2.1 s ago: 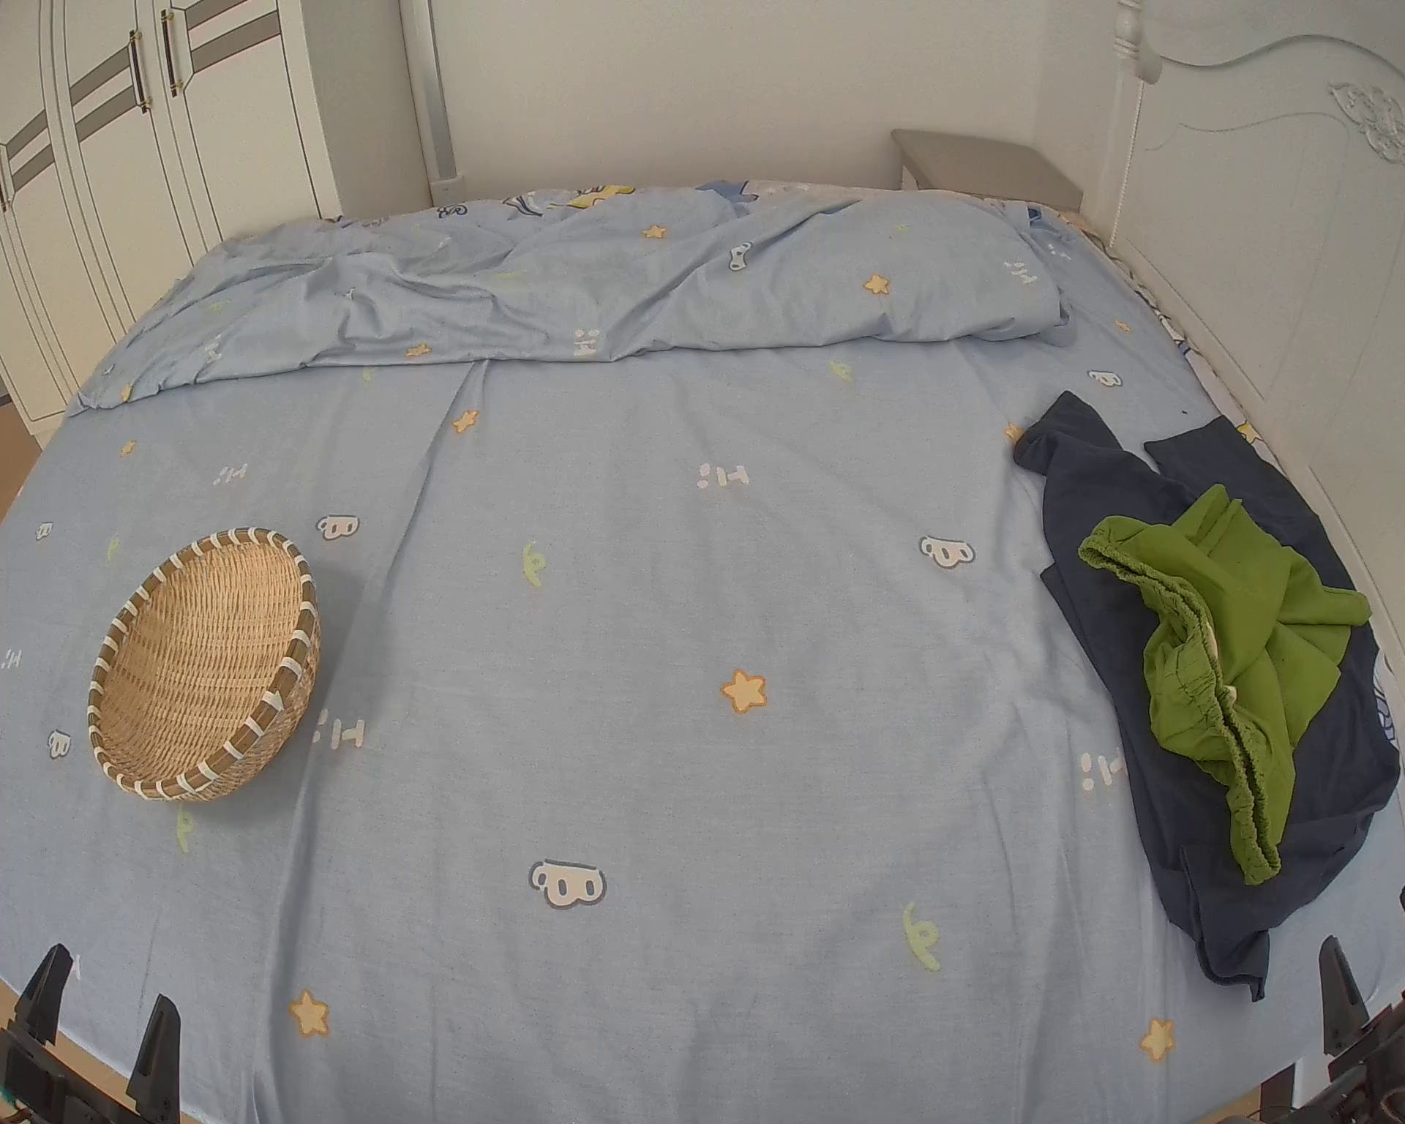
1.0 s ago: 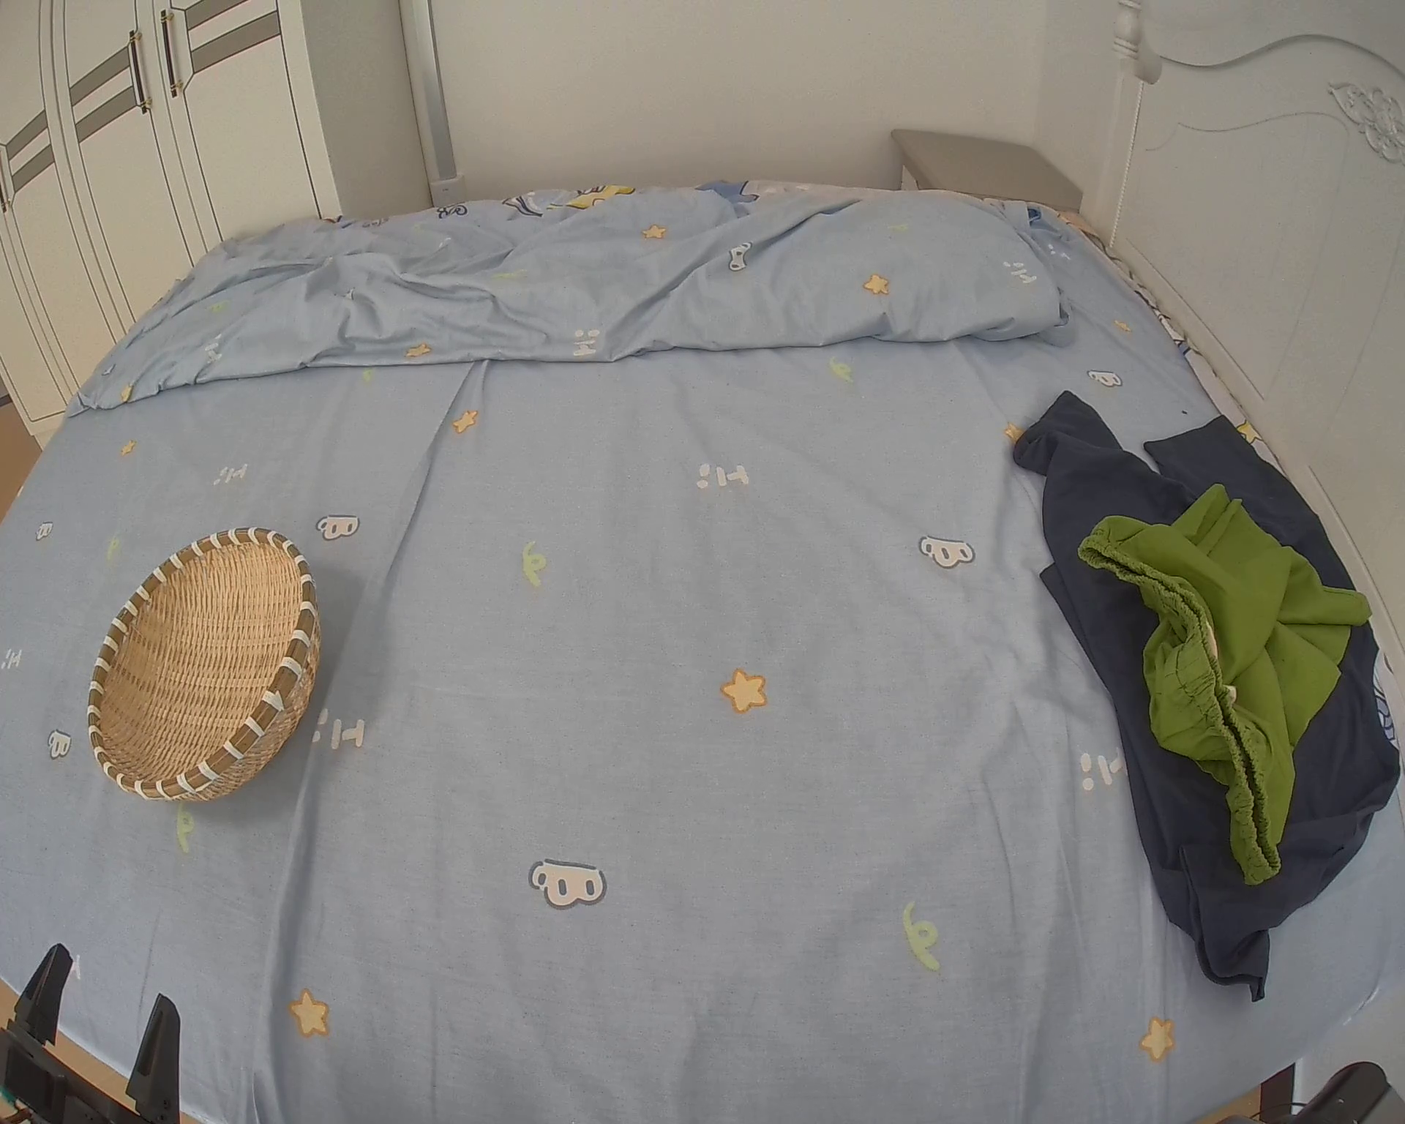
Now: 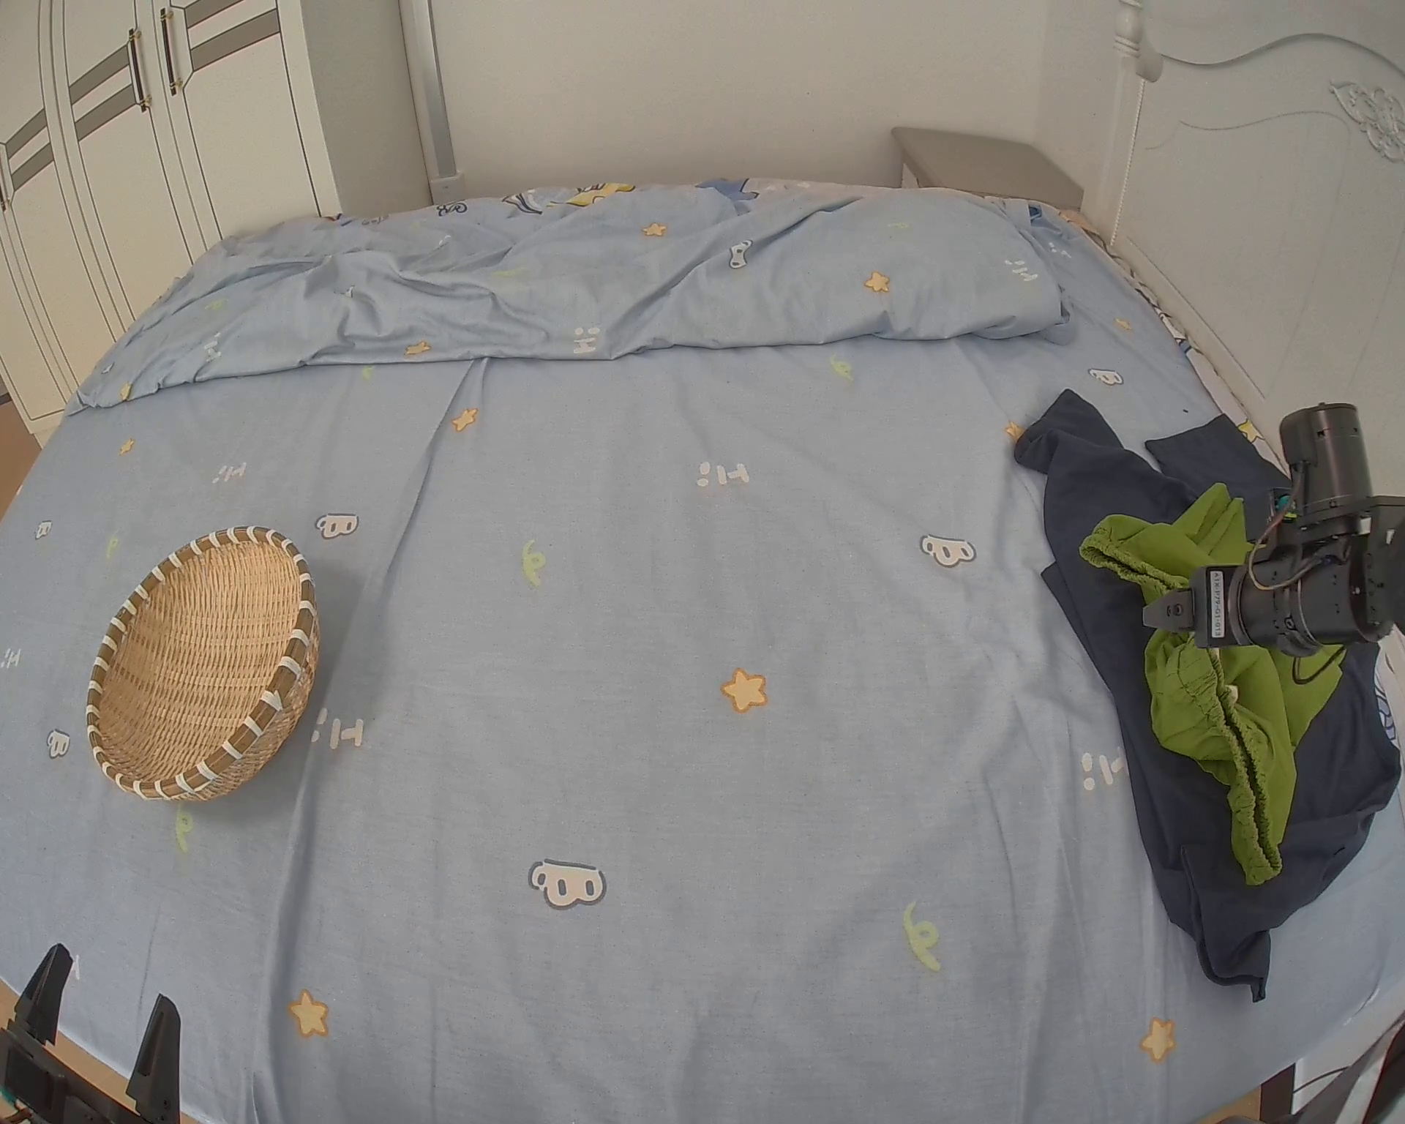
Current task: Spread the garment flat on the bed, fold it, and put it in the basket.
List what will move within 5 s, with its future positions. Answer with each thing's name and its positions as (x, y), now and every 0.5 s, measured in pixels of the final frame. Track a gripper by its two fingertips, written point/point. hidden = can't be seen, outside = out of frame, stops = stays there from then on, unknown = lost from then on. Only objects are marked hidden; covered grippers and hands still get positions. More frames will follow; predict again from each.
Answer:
green drawstring shorts: (1236, 650) (1236, 650) (1236, 645) (1229, 637) (1159, 696) (977, 731) (858, 766) (820, 773) (800, 777) (788, 779) (788, 779)
robot's left gripper: (59, 941)/(158, 993) (59, 941)/(158, 993) (59, 941)/(158, 993) (60, 941)/(158, 993) (59, 941)/(158, 993) (59, 941)/(158, 993) (60, 941)/(158, 993) (60, 940)/(159, 994) (62, 941)/(162, 996) (8, 848)/(73, 919) (295, 851)/(331, 907)
robot's right gripper: (1144, 620)/(1235, 612) (1132, 649)/(1213, 640) (1166, 645)/(1177, 644) (1159, 630)/(1171, 630) (1029, 600)/(1045, 602) (755, 591)/(776, 595) (564, 589)/(586, 592) (484, 645)/(640, 647) (608, 661)/(755, 668) (860, 566)/(968, 610) (1028, 555)/(1095, 613)

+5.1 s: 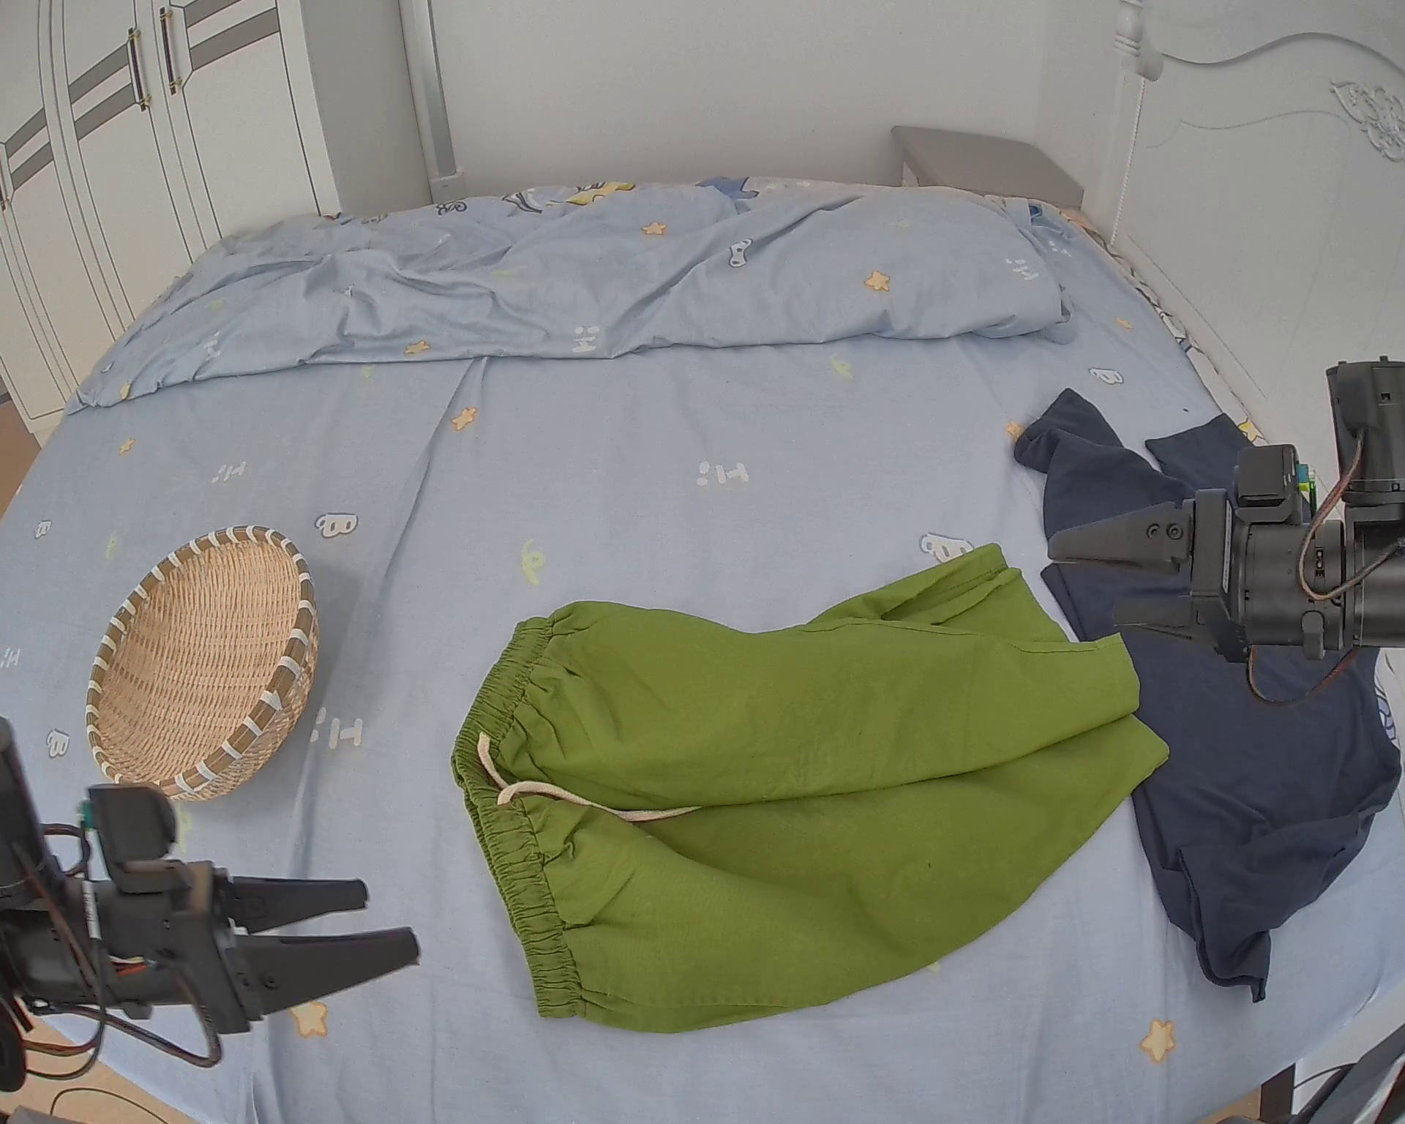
green drawstring shorts: (788, 779) (788, 779) (788, 779) (787, 779) (786, 778) (773, 779) (728, 803) (695, 811) stops
robot's left gripper: (352, 877)/(394, 930) (488, 984)/(538, 1031) (516, 991)/(567, 1020) (547, 983)/(596, 999) (567, 982)/(578, 985) (521, 962)/(525, 961) (426, 995)/(431, 991) (365, 978)/(370, 975) stops
robot's right gripper: (1045, 554)/(1108, 612) (1080, 558)/(1133, 614) (1087, 555)/(1139, 612) (1086, 556)/(1138, 613) (1086, 557)/(1138, 613) (1087, 559)/(1139, 616) (1076, 686)/(1134, 717) (1074, 823)/(1122, 835) (1051, 851)/(1084, 874) (1034, 868)/(1068, 892) (1018, 872)/(1048, 897)

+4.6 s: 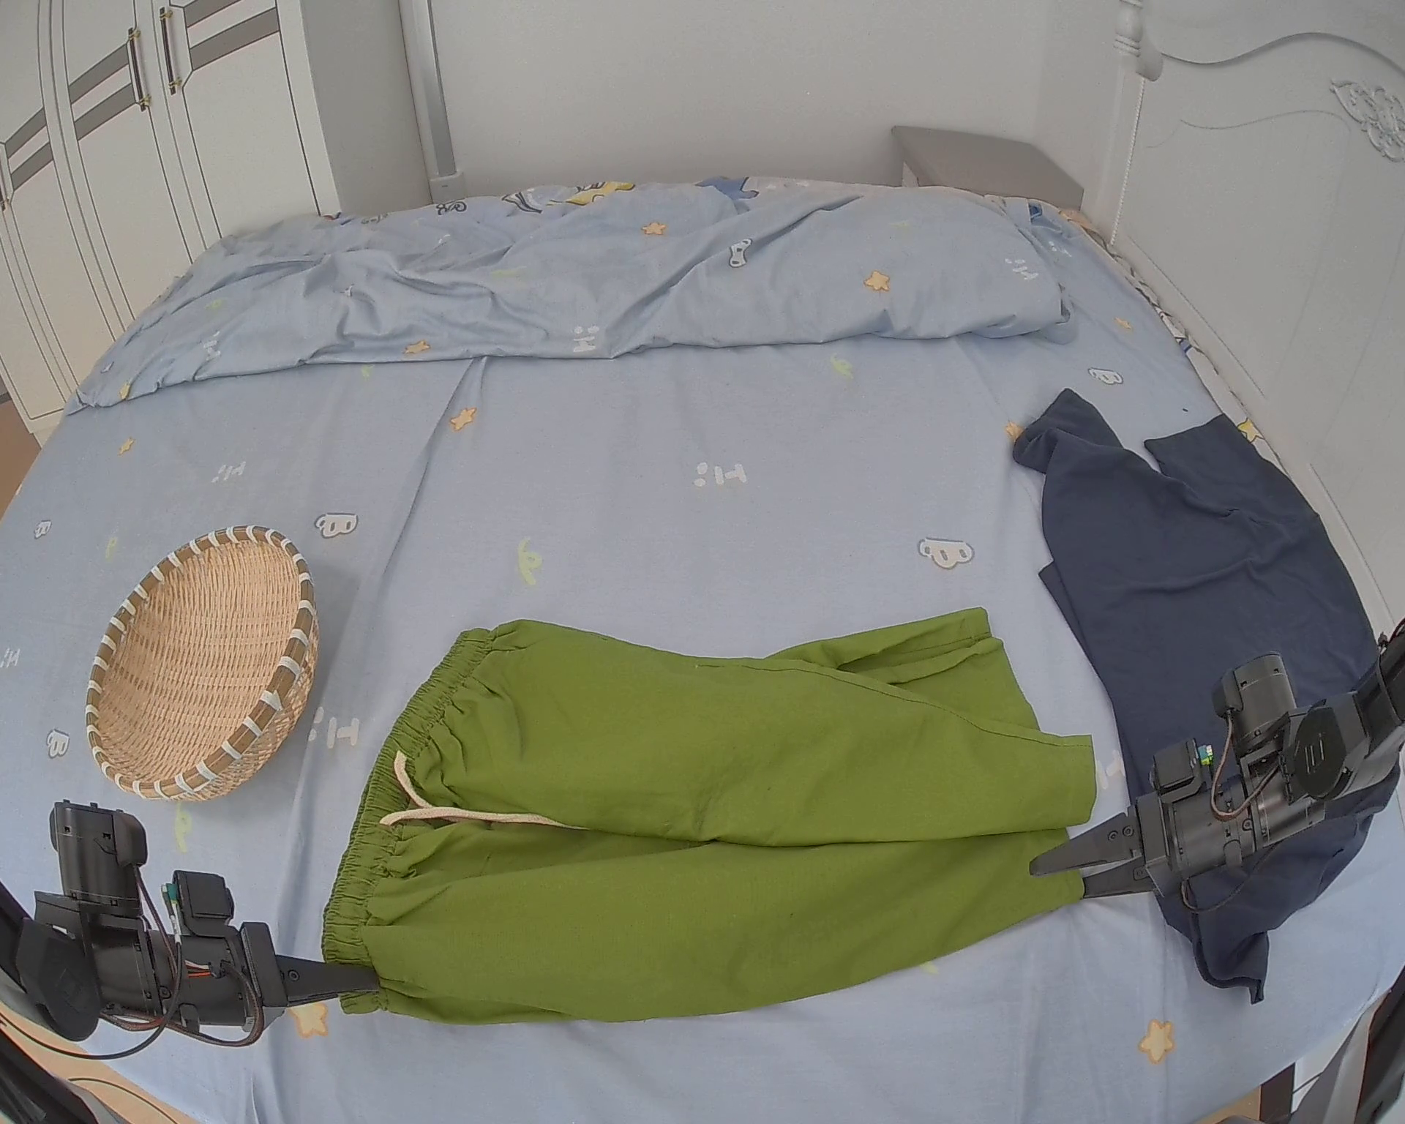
green drawstring shorts: (687, 808) (687, 808) (687, 808) (689, 821) (687, 857) (683, 915) (687, 933) stops
robot's left gripper: (361, 972)/(366, 969) (362, 973)/(366, 970) (362, 974)/(366, 971) (360, 976)/(364, 973) (347, 1029)/(352, 1024) (312, 1001)/(317, 997) (328, 1043)/(335, 1041) (318, 1051)/(347, 1041) (270, 1037)/(328, 1011) (240, 762)/(298, 728) (390, 650)/(456, 601)
robot's right gripper: (1027, 873)/(1061, 897) (1020, 868)/(1050, 894) (1037, 862)/(1055, 878) (1046, 882)/(1048, 884) (1064, 921)/(1067, 922) (1070, 1024)/(1073, 1024) (1063, 1055)/(1066, 1054) (1040, 1057)/(1081, 1046) (1049, 1038)/(1097, 1024) (1089, 923)/(1133, 908) (1101, 853)/(1146, 836)

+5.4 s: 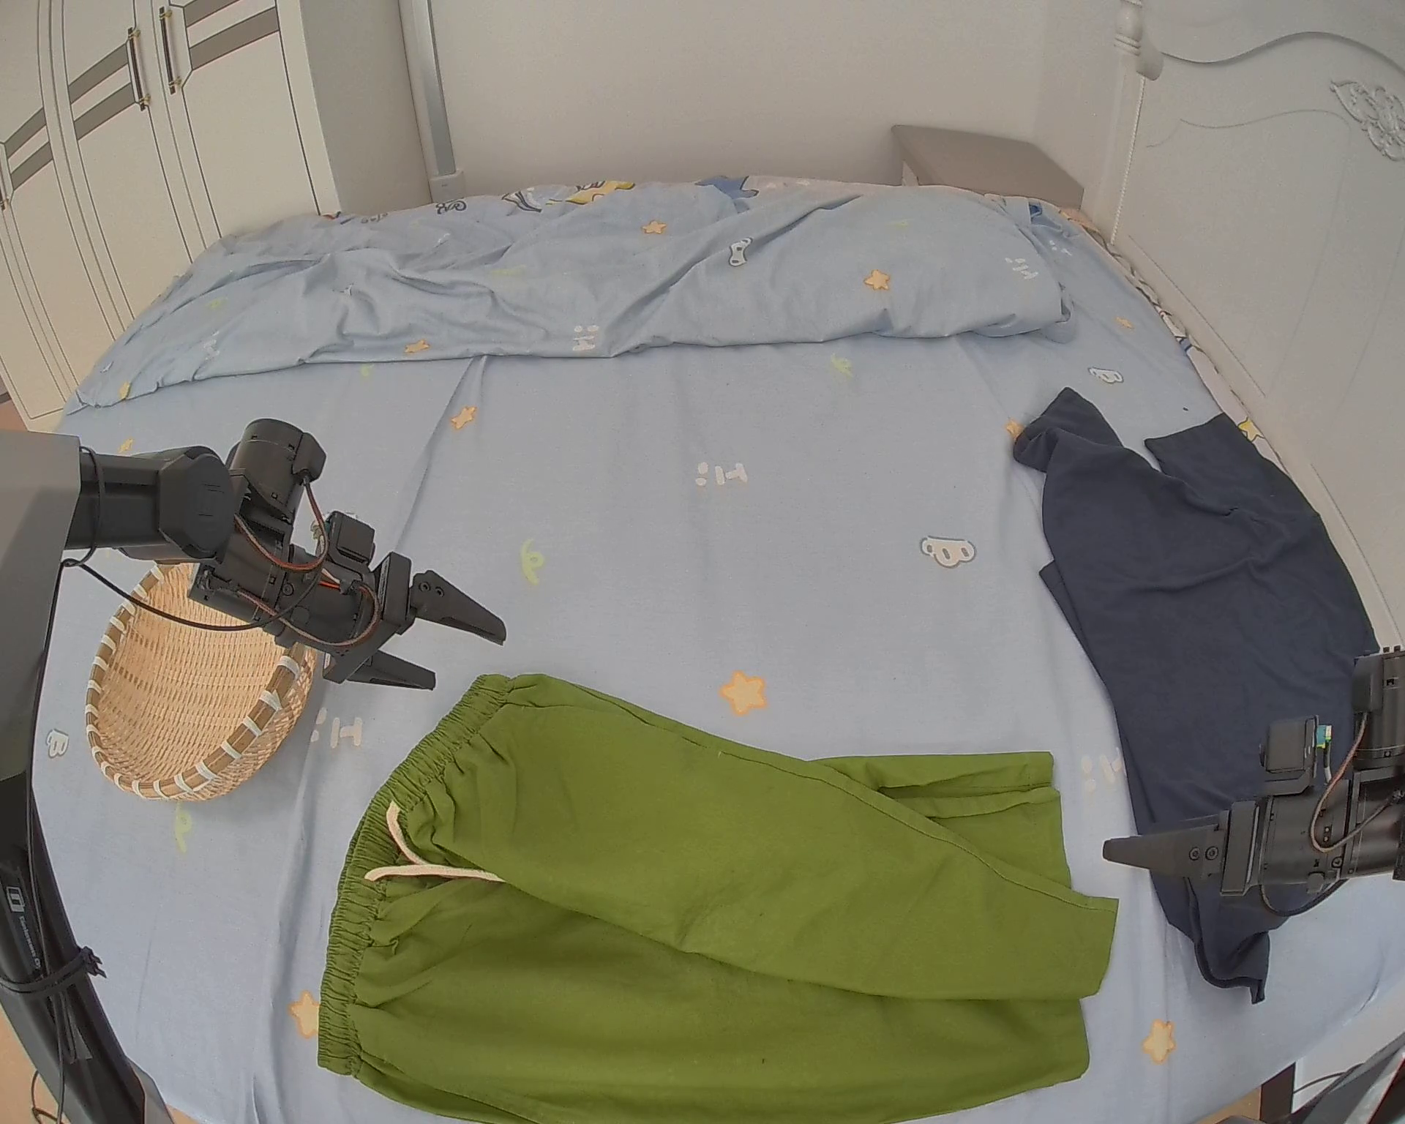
green drawstring shorts: (687, 933) (687, 933) (687, 931) (687, 928) (687, 926) (687, 926) (687, 925) (698, 909) (721, 868) (724, 823) (711, 786)
robot's left gripper: (428, 673)/(493, 626) (458, 700)/(523, 654) (504, 694)/(510, 690) (489, 687)/(496, 682) (487, 681)/(494, 677) (487, 682)/(494, 678) (486, 682)/(493, 677) (473, 666)/(480, 661) (430, 618)/(437, 613) (382, 581)/(388, 576) (352, 549)/(358, 544)
robot's right gripper: (1100, 852)/(1144, 833) (1090, 863)/(1134, 839) (1084, 877)/(1129, 856) (1069, 909)/(1117, 894) (1059, 928)/(1108, 916) (1055, 920)/(1104, 912) (1067, 917)/(1071, 916) (1080, 868)/(1085, 866) (1071, 643)/(1077, 642) (1012, 491)/(1018, 492) (974, 447)/(980, 447)

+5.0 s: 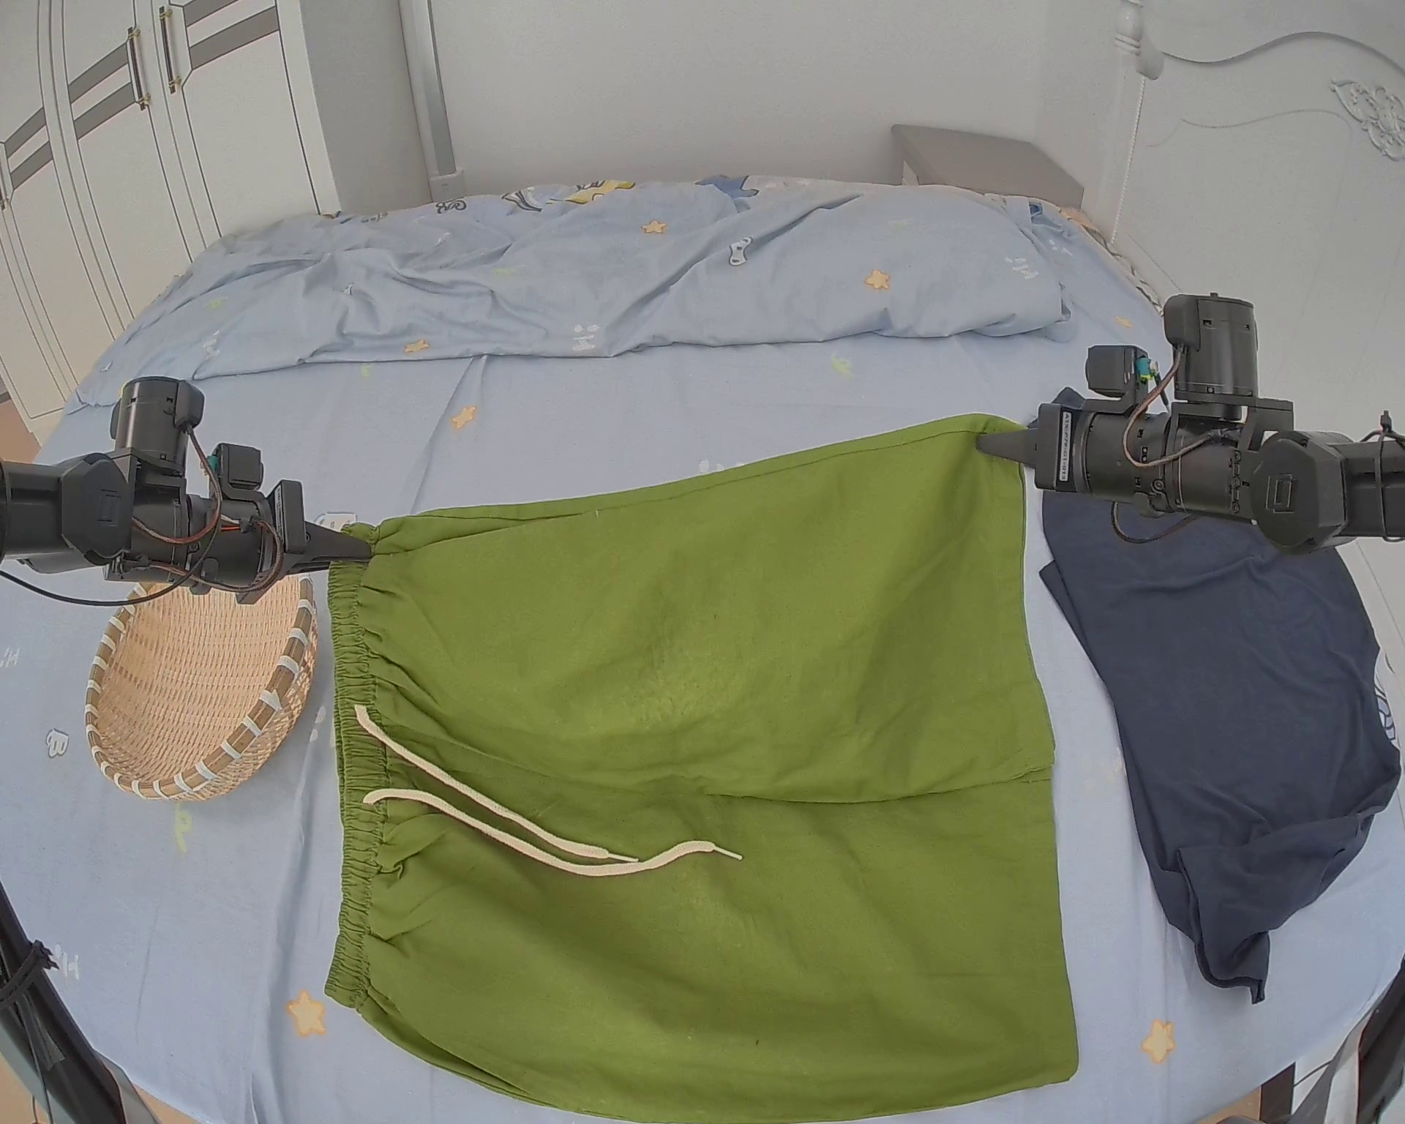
woven wicker basket: (204, 663) (204, 663) (204, 663) (199, 667) (187, 678) stops
robot's left gripper: (352, 549)/(358, 544) (355, 554)/(361, 550) (369, 556)/(374, 552) (366, 548)/(372, 544) (352, 562)/(397, 533) (354, 547)/(412, 505) (339, 655)/(392, 588) (326, 903)/(362, 857) (319, 950)/(357, 919) (320, 961)/(360, 934) (332, 959)/(371, 930)
robot's right gripper: (974, 447)/(980, 447) (960, 426)/(966, 426) (956, 450)/(962, 451) (951, 466)/(957, 466) (915, 479)/(973, 482) (928, 459)/(1000, 472) (983, 578)/(1053, 603) (1045, 795)/(1105, 803) (1064, 822)/(1118, 824) stops

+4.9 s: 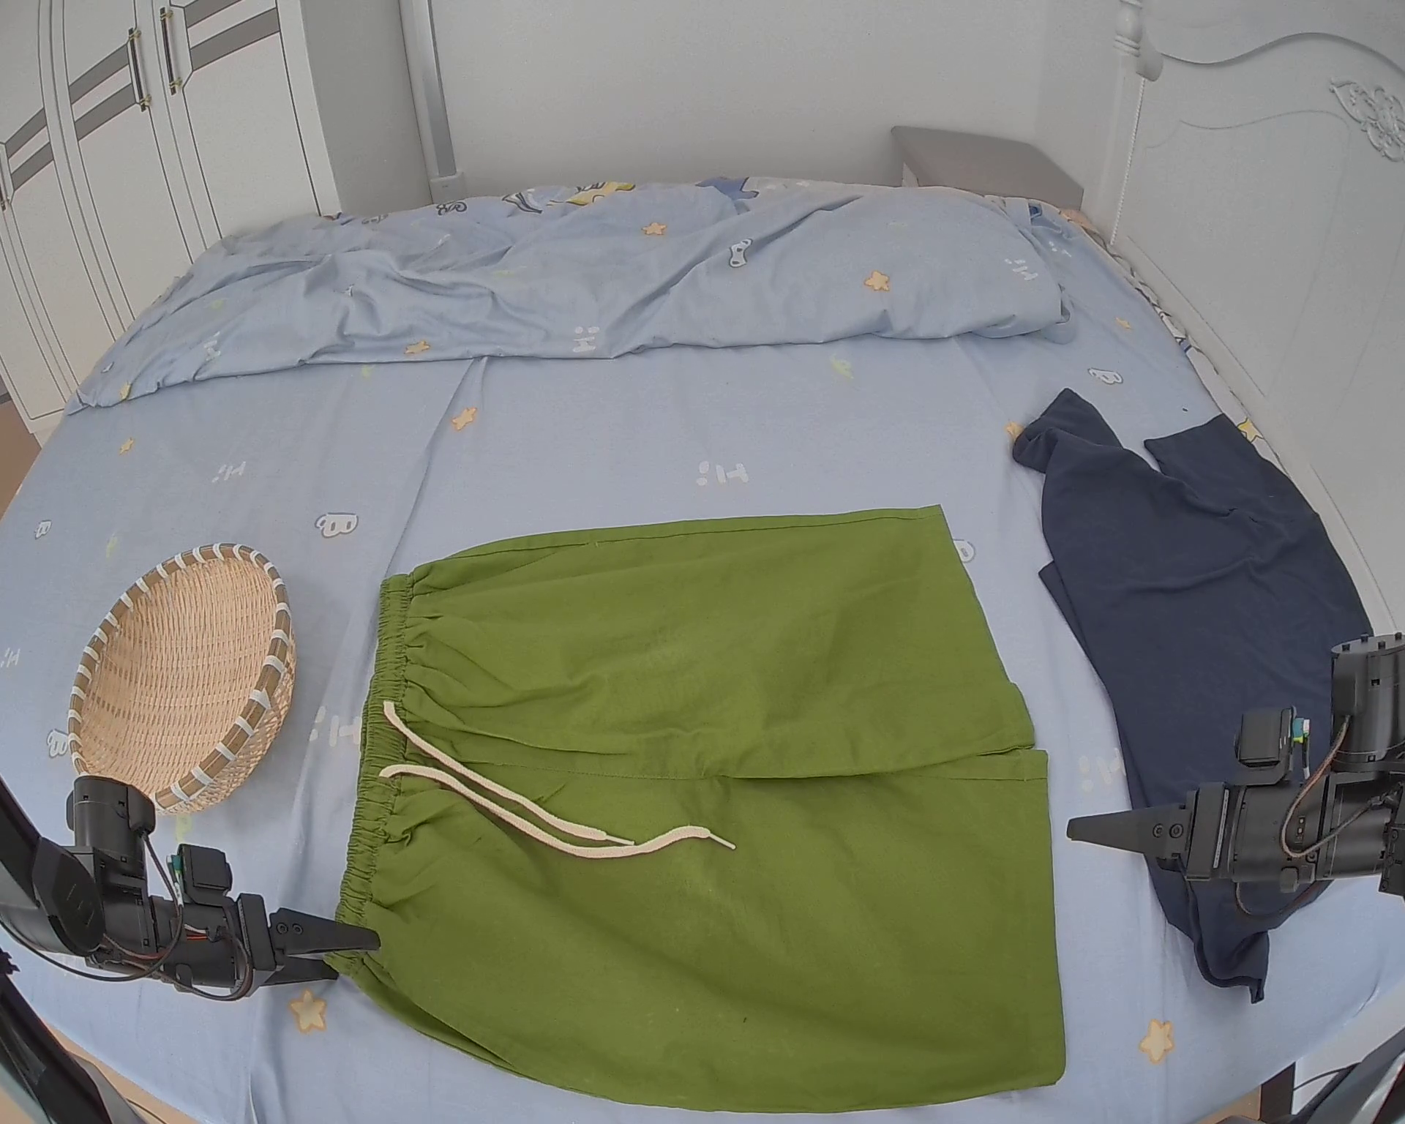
green drawstring shorts: (707, 803) (708, 803) (706, 806) (702, 810) (702, 810) (702, 810) (704, 814) (708, 825) (711, 836) (709, 830) (698, 777)
robot's left gripper: (329, 960)/(367, 932) (343, 943)/(375, 920) (344, 950)/(348, 947) (327, 972)/(331, 971) (325, 969)/(329, 967) (325, 969)/(329, 967) (326, 969)/(329, 968) (326, 972)/(330, 971) (334, 1024)/(338, 1021) (315, 1007)/(319, 1003) (263, 838)/(267, 830)
robot's right gripper: (1064, 831)/(1118, 832) (1064, 831)/(1118, 831) (1062, 869)/(1117, 865) (1031, 1049)/(1091, 1014) (1005, 1104)/(1063, 1064) (979, 1103)/(1032, 1070) (985, 1100)/(1024, 1077) (1031, 1083)/(1036, 1081) (1040, 1122)/(1044, 1119) (1050, 1067)/(1055, 1065) (1076, 793)/(1080, 793)

